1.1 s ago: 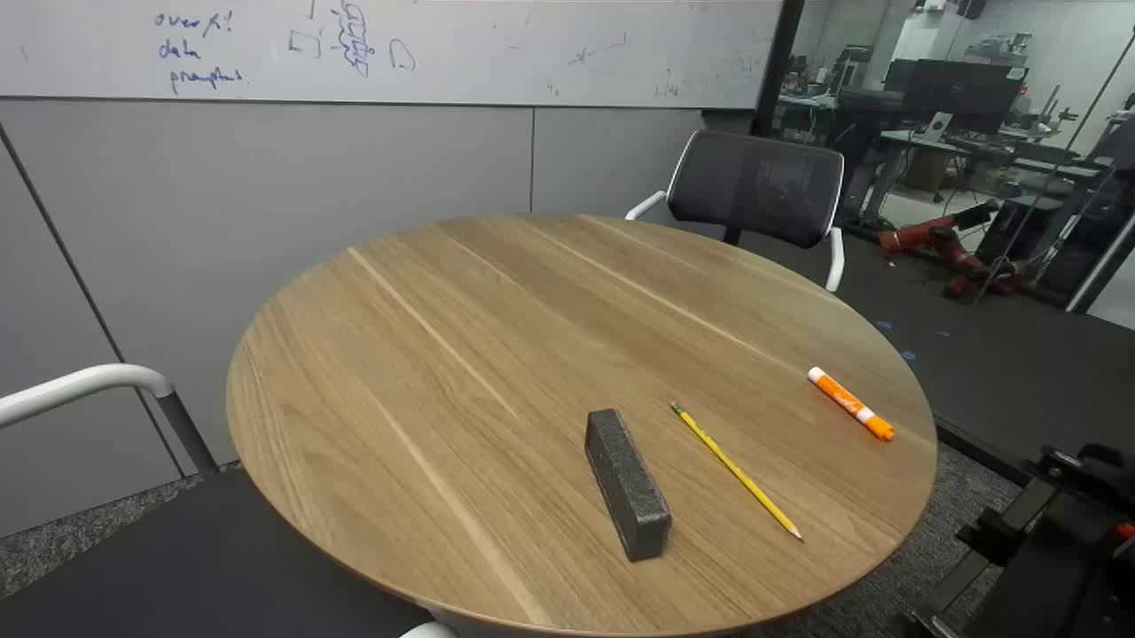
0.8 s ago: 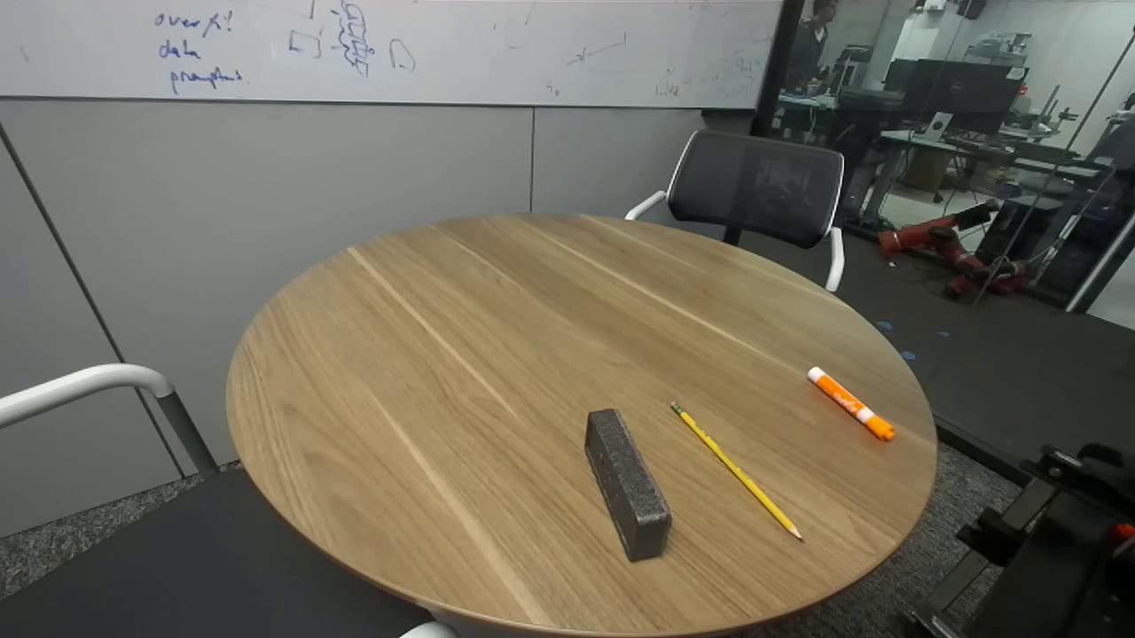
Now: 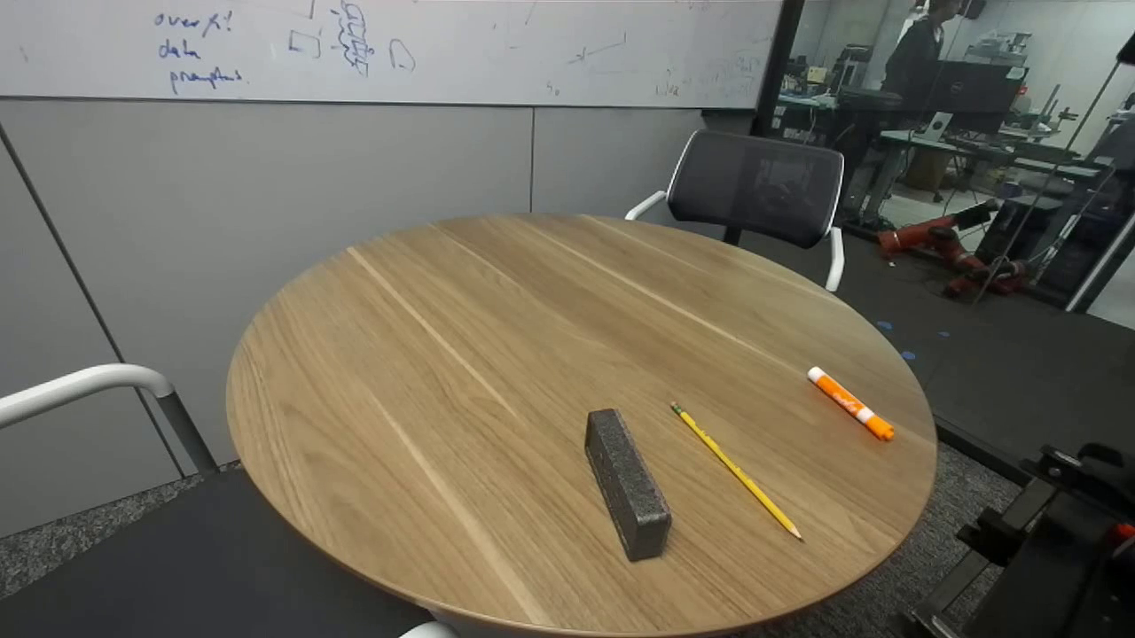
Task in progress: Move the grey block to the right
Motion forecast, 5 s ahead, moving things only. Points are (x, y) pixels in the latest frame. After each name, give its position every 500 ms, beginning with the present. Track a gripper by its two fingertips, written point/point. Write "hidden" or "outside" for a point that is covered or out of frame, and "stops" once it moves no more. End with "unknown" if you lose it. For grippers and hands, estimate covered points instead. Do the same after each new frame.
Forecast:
grey rectangular block: (628, 484) (628, 484) (628, 484) (628, 484) (628, 483) (634, 471) (661, 337) (721, 234) (753, 235) (739, 263) (731, 280)
gripper: outside (1030, 251)/(950, 264) (825, 348)/(719, 358) (704, 408)/(602, 418) (689, 477)/(598, 496) (647, 467)/(613, 474) (658, 332)/(632, 333) (741, 227)/(721, 220) (774, 269)/(754, 257) (756, 278)/(742, 268) (773, 304)/(736, 286)

